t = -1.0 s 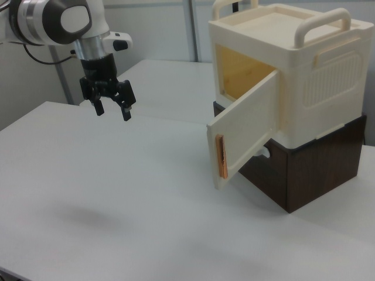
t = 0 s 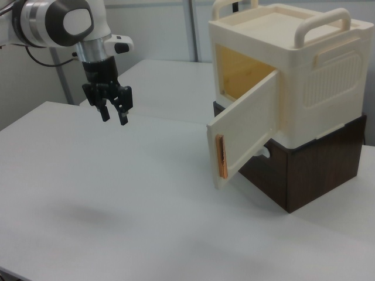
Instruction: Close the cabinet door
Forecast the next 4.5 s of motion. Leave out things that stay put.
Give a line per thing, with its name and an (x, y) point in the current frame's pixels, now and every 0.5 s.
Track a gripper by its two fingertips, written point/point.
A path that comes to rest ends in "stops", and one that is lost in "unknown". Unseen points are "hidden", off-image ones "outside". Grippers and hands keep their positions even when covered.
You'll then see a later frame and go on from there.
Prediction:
cream cabinet door with orange handle: (244, 127) (244, 127) (244, 127) (244, 127) (237, 122) (228, 116) (240, 96) (247, 86) stops
gripper: (125, 124)/(107, 121) (122, 116)/(122, 116) (157, 80)/(156, 80) (209, 71)/(208, 71) (256, 95)/(256, 95) (247, 111)/(247, 111) (214, 84)/(214, 84) (189, 99)/(188, 99) (135, 114)/(135, 114) (128, 119)/(120, 118)

